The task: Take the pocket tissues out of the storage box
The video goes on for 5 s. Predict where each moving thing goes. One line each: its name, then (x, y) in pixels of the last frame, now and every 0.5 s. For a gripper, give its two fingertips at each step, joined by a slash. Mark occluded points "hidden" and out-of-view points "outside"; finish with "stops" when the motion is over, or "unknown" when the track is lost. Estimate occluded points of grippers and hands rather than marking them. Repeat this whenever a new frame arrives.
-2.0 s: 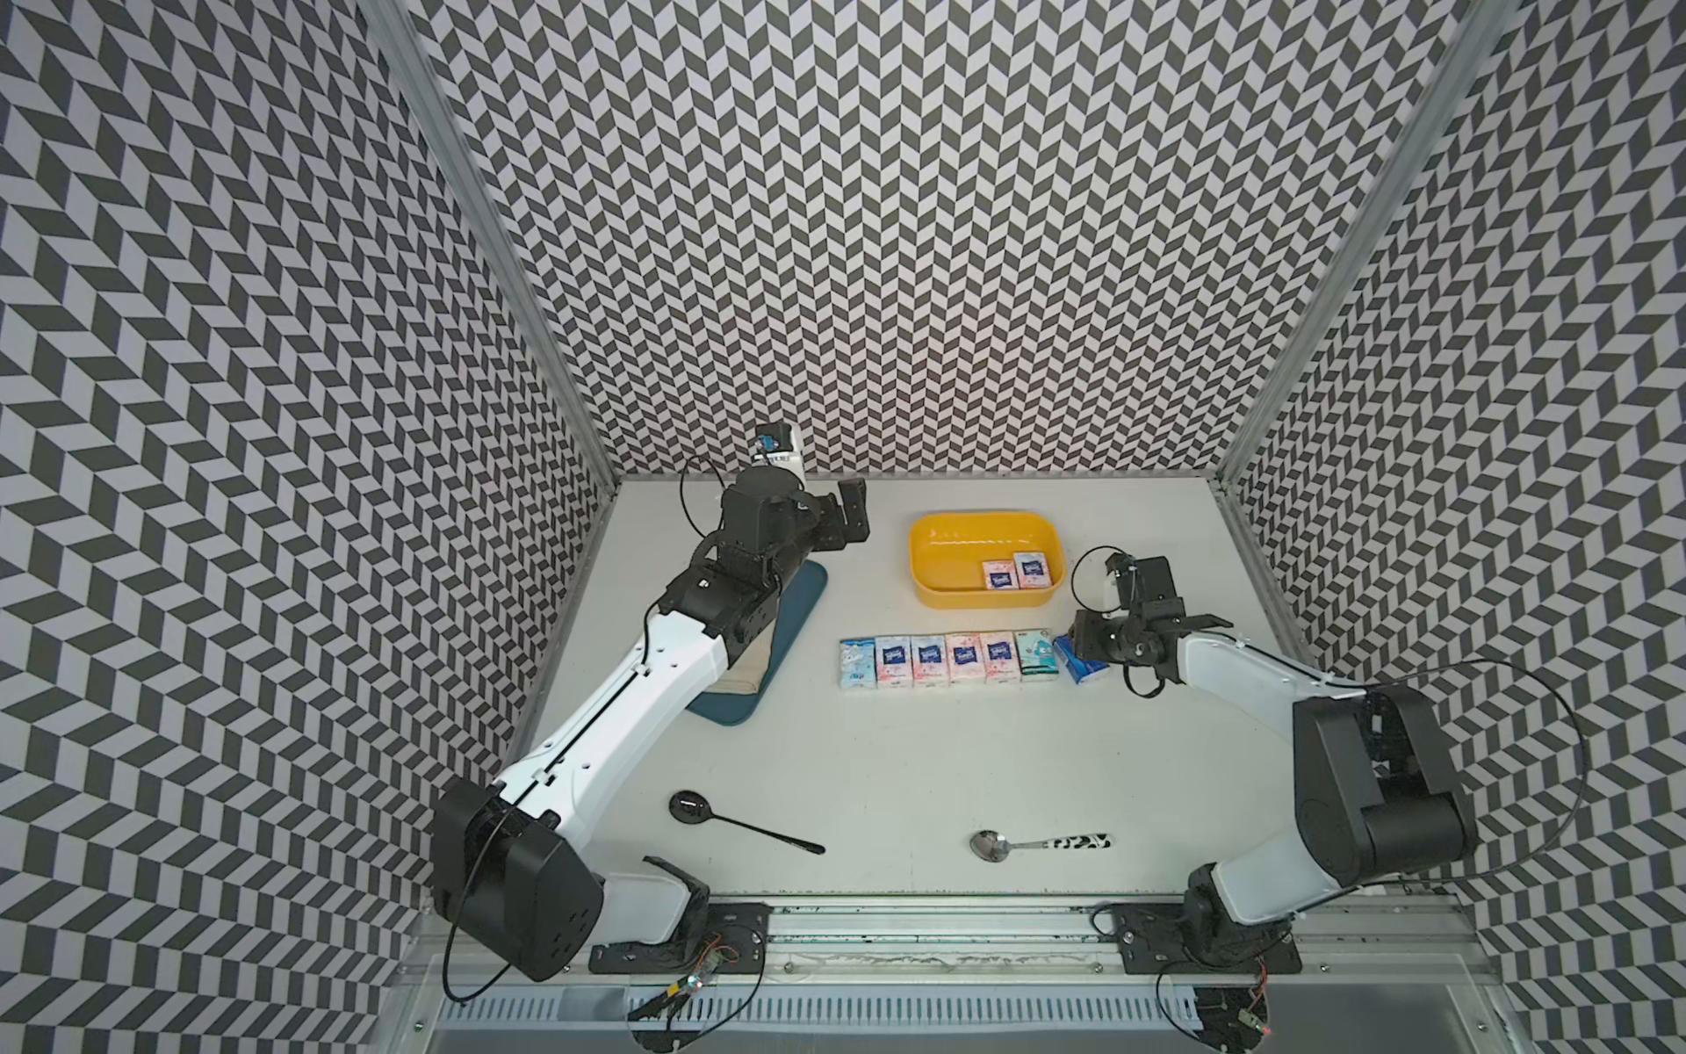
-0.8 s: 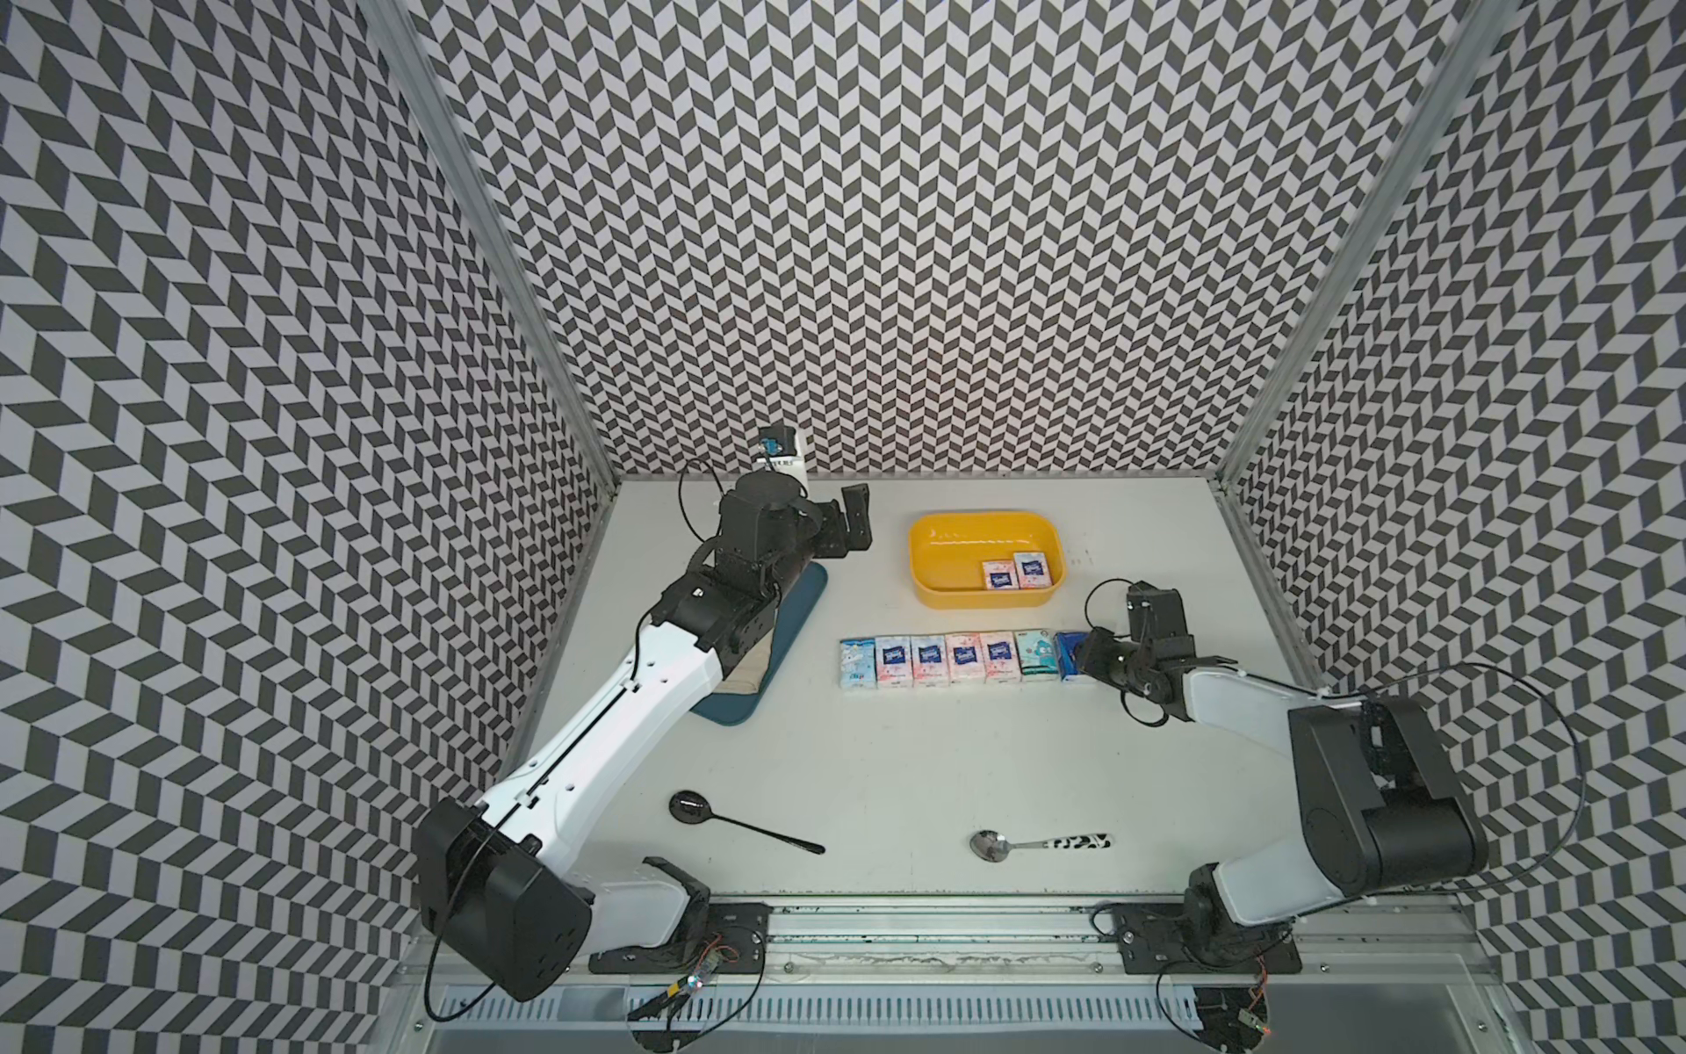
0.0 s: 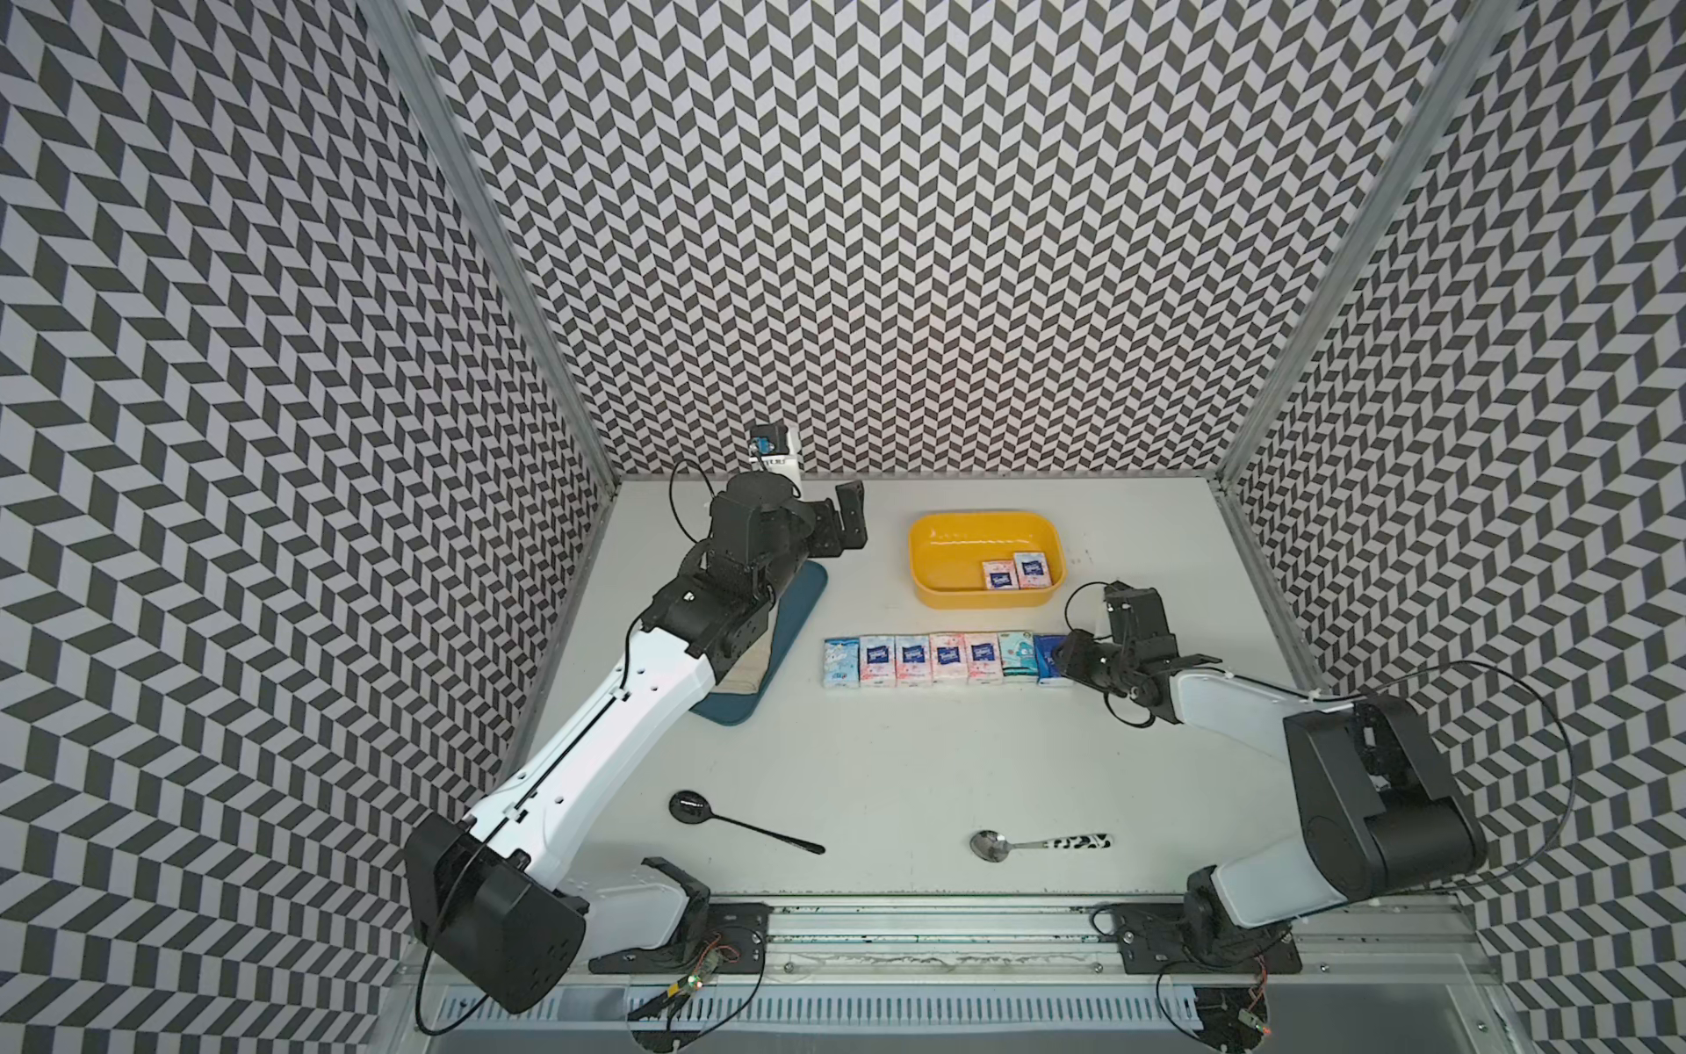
yellow storage box: (985, 556) (985, 556) (985, 556) (983, 553) (972, 539) (973, 530) (974, 527) (972, 527) (969, 525) (981, 532) (993, 540)
pink tissue pack: (998, 577) (998, 577) (998, 577) (996, 574) (987, 555) (989, 540) (991, 535) (991, 535) (985, 527) (995, 529) (1004, 535)
pink tissue pack: (1030, 569) (1030, 569) (1030, 569) (1027, 565) (1014, 544) (1012, 526) (1012, 519) (1012, 519) (990, 505) stops
robot's left gripper: (789, 491)/(861, 487) (788, 491)/(860, 487) (797, 488)/(867, 483) (790, 483)/(861, 478) (786, 481)/(857, 476) (777, 479)/(848, 473) (776, 479)/(846, 472) (768, 476)/(839, 468) stops
robot's right gripper: (1050, 653)/(1067, 660) (1044, 645)/(1070, 654) (1027, 604)/(1055, 614) (1006, 594)/(1032, 606) (997, 562)/(1016, 573) (1028, 533)/(1034, 537) (1014, 533)/(1034, 546) (988, 550)/(1002, 559) (1005, 537)/(1011, 541) (1027, 534)/(1035, 537) (1029, 508)/(1053, 510)

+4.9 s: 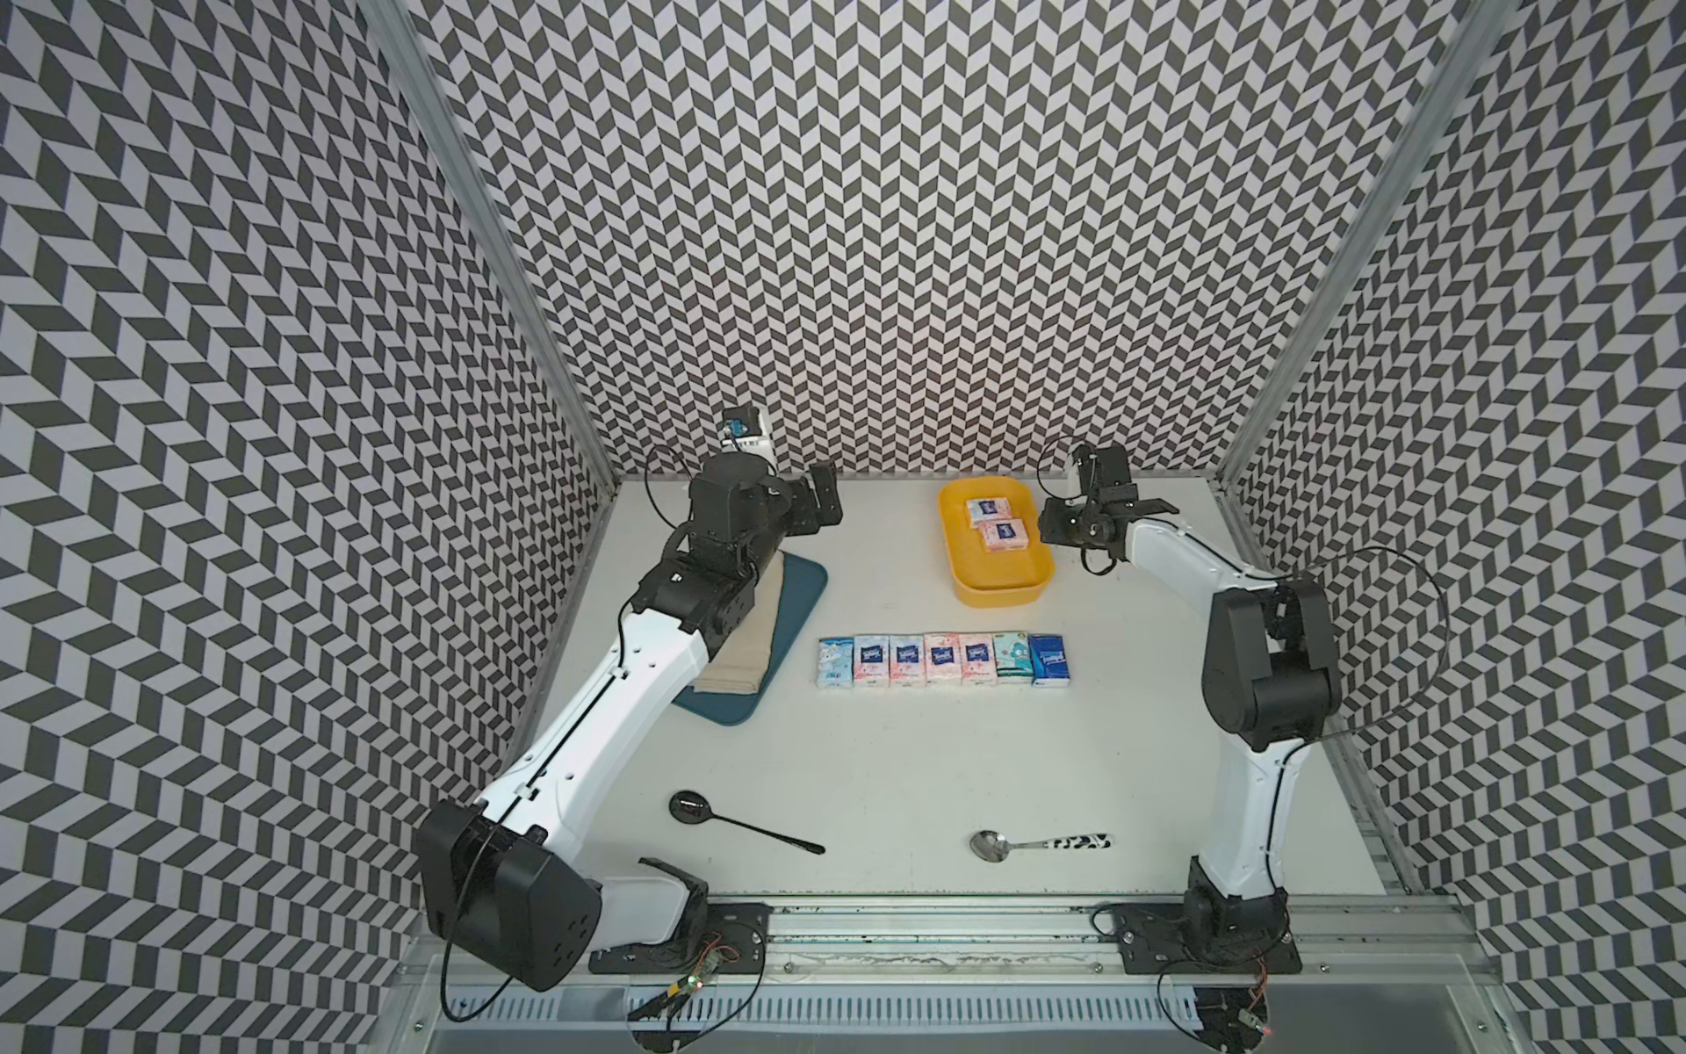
robot's right gripper: (1037, 522)/(1060, 526) (975, 504)/(1002, 512) (969, 539)/(991, 559) (979, 536)/(996, 562) (980, 536)/(990, 556) (982, 540)/(984, 544) (982, 525)/(983, 526) (984, 494)/(999, 506) (968, 520)/(985, 540) (979, 519)/(993, 547) (988, 524)/(998, 554)

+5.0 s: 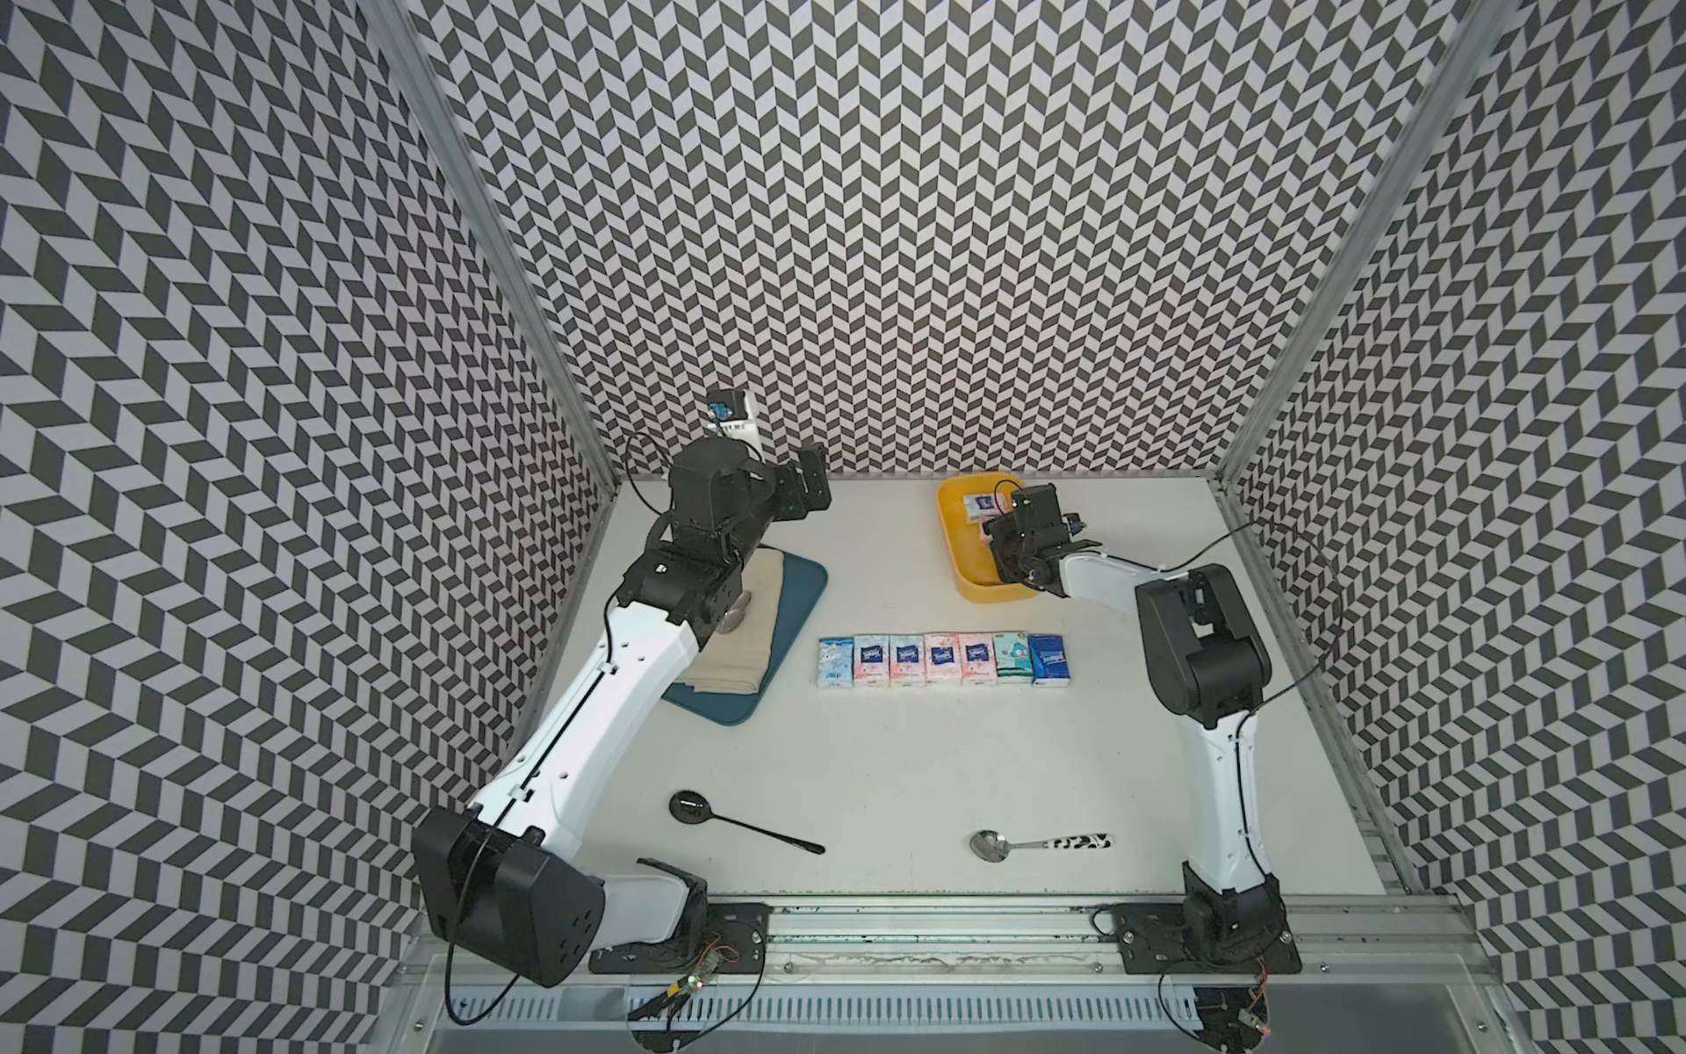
pink tissue pack: (1001, 527) (998, 523) (992, 527) (990, 534) (989, 533) (987, 532) (983, 529) (980, 526) (999, 511) (1033, 490) hidden
robot's right gripper: (988, 524)/(998, 554) (991, 536)/(992, 542) (989, 535)/(989, 536) (990, 509)/(995, 517) (981, 522)/(996, 546) (979, 514)/(996, 540) (978, 518)/(992, 541) (978, 529)/(981, 534) (987, 515)/(989, 517) (1105, 544)/(1105, 546) (1126, 639)/(1135, 648)

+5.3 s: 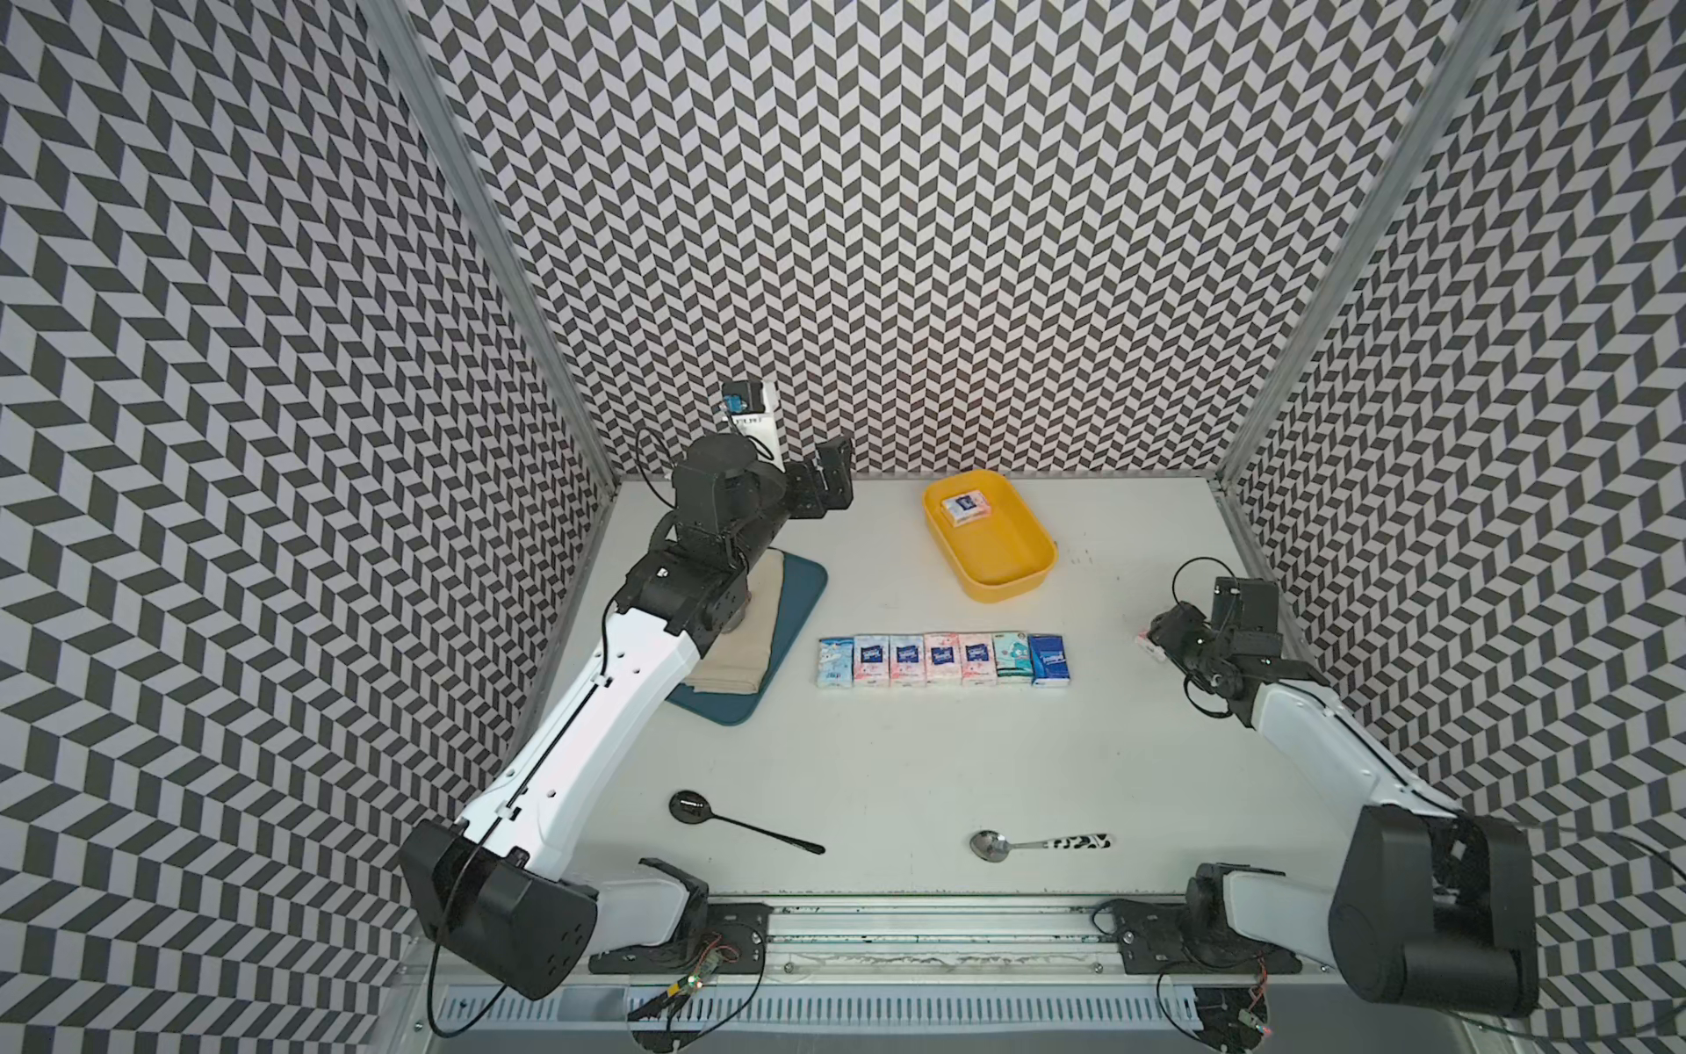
pink tissue pack: (1162, 635) (1160, 637) (1159, 638) (1114, 632) (1117, 643) (1117, 646) (1107, 649) (1097, 652) (1089, 654) stops
robot's left gripper: (775, 446)/(847, 441) (777, 447)/(849, 443) (781, 446)/(852, 442) (794, 450)/(865, 447) (800, 451)/(871, 449) (802, 452)/(873, 450) (810, 449)/(880, 448) stops
robot's right gripper: (1155, 621)/(1183, 648) (1157, 637)/(1182, 663) (1160, 634)/(1175, 648) (1109, 632)/(1124, 640) (1123, 618)/(1153, 632) (1104, 634)/(1141, 646) (1103, 637)/(1125, 642) (1082, 648)/(1102, 651) (1074, 658)/(1093, 659) (1073, 643)/(1106, 644) (1018, 539)/(1050, 546)

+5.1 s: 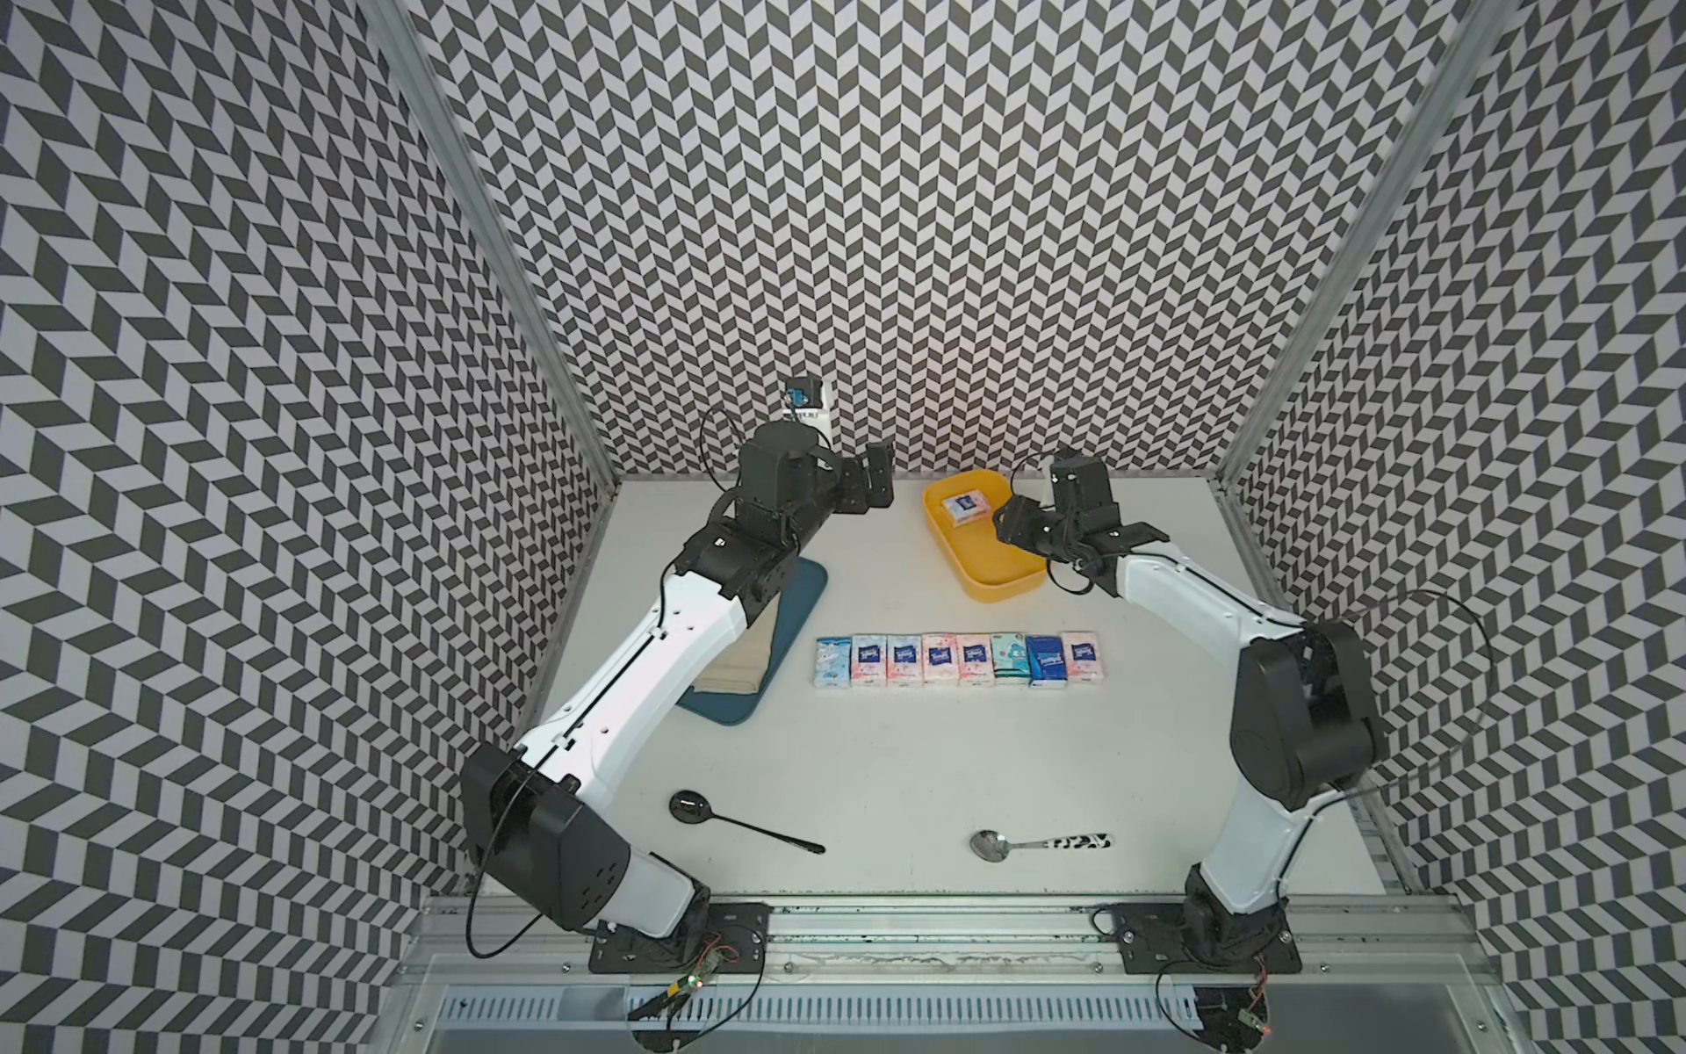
pink tissue pack: (967, 506) (967, 506) (967, 506) (967, 506) (966, 505) (979, 515) (1034, 560) (1090, 605) (1131, 637) stops
robot's right gripper: (996, 516)/(1025, 528) (958, 509)/(980, 528) (948, 500)/(967, 520) (954, 505)/(972, 526) (964, 507)/(974, 520) (971, 513)/(973, 515) (1003, 489)/(1004, 490) (1105, 576)/(1106, 577) (1129, 630)/(1141, 641) (1146, 637)/(1171, 659) (1141, 654)/(1160, 670)

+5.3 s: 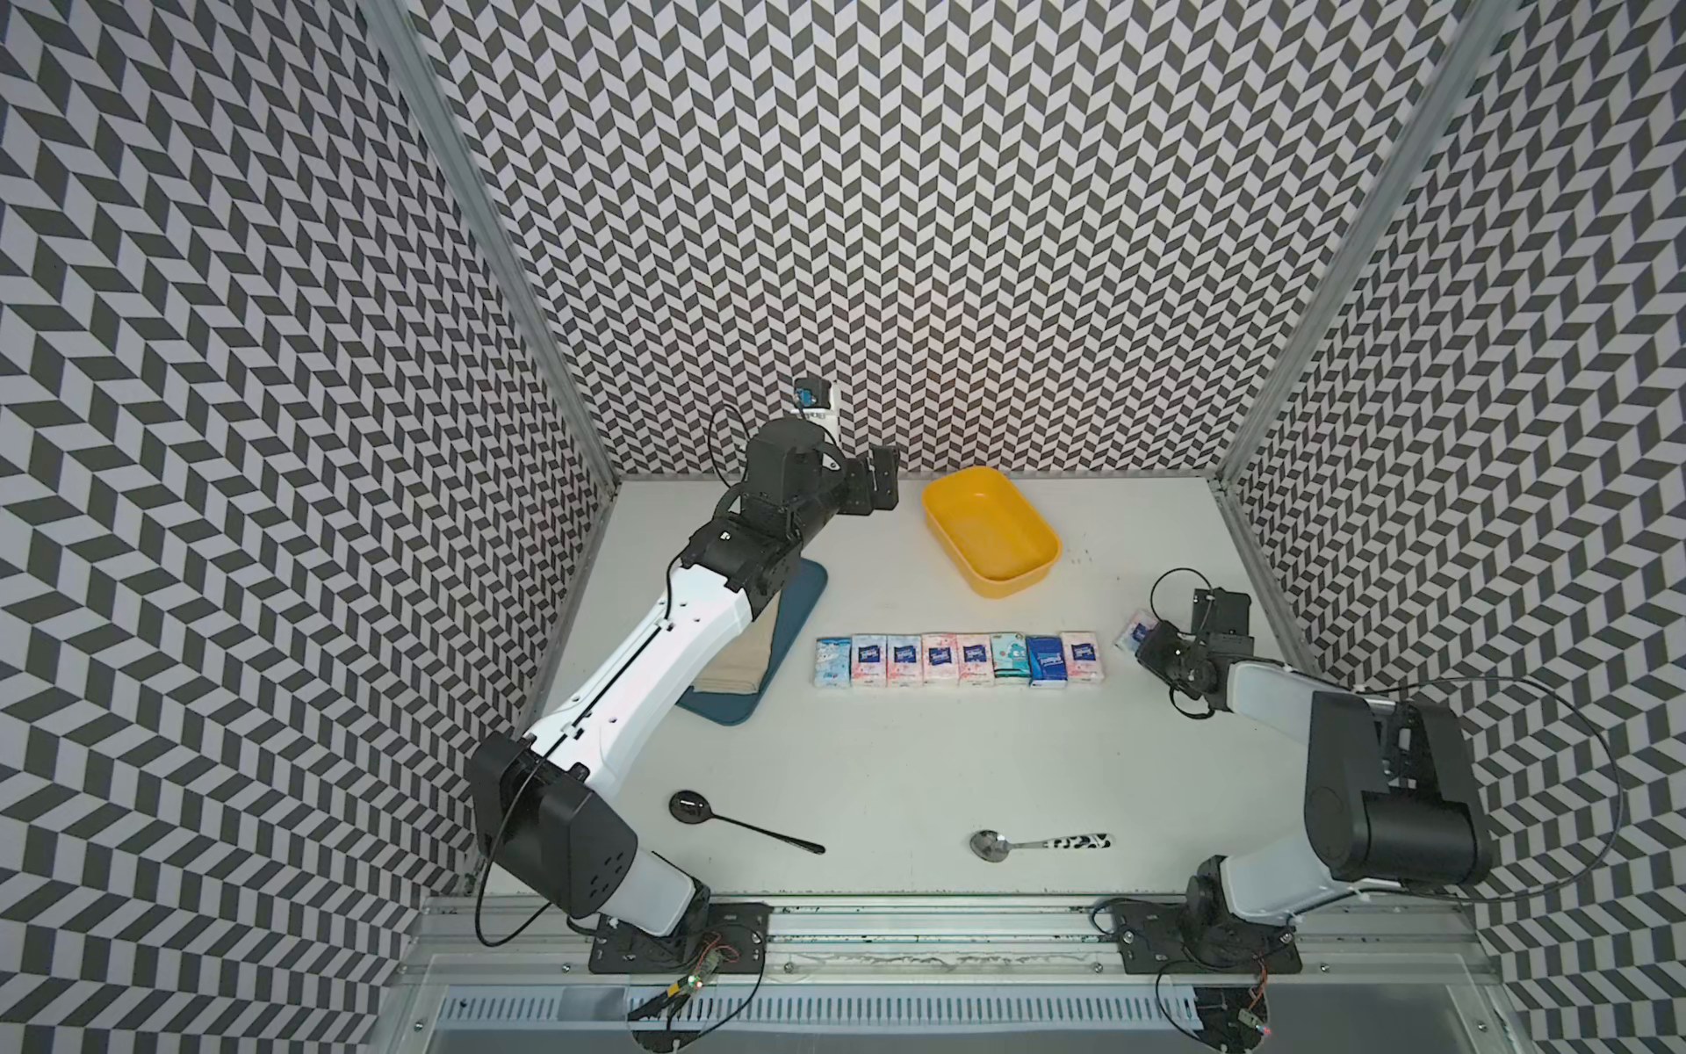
yellow storage box: (991, 530) (991, 530) (991, 530) (991, 530) (991, 530) (991, 530) (991, 530) (987, 530) (972, 530) (956, 530) (943, 530)
pink tissue pack: (1141, 635) (1143, 637) (1141, 638) (1135, 643) (1128, 649) (1121, 654) stops
robot's right gripper: (1143, 647)/(1155, 656) (1154, 616)/(1182, 638) (1134, 624)/(1170, 642) (1132, 631)/(1160, 643) (1129, 641)/(1149, 648) (1108, 650)/(1129, 654) (1100, 642)/(1133, 648) (1074, 564)/(1110, 570) (1018, 563)/(1048, 577) (1004, 559)/(1025, 570) (1005, 548)/(1014, 552)

